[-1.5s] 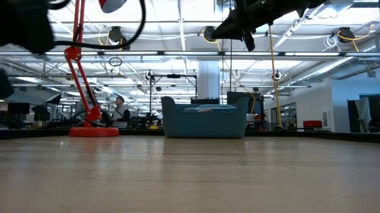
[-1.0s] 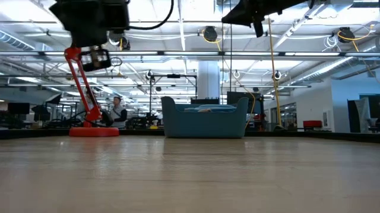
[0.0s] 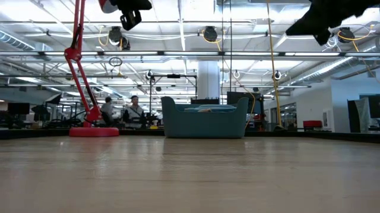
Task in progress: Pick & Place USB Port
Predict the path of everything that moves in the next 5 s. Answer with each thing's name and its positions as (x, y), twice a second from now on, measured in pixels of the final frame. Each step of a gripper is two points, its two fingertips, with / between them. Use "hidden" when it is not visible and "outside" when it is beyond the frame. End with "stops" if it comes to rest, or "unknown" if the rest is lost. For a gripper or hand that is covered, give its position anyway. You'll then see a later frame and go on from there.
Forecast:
robot's left gripper: (150, 6)/(150, 6) (148, 7)/(148, 7) (144, 12)/(144, 12) (142, 14)/(142, 14) (142, 13)/(142, 13) (142, 13)/(142, 13) (142, 13)/(142, 13) (140, 14)/(140, 14) (118, 44)/(118, 44) (106, 54)/(106, 54) (101, 67)/(101, 67)
robot's right gripper: (286, 32)/(286, 32) (286, 54)/(286, 54) (294, 67)/(294, 67) (299, 66)/(299, 66) (313, 76)/(313, 76) (313, 74)/(313, 74) (309, 65)/(309, 65) (305, 59)/(305, 59) (304, 53)/(304, 53) stops

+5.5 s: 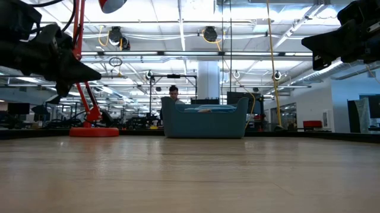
robot's left gripper: (102, 77)/(102, 77) (99, 78)/(99, 77) (102, 98)/(102, 98) (107, 75)/(107, 75) (108, 66)/(108, 65) (104, 52)/(103, 50) (91, 18)/(90, 18) stops

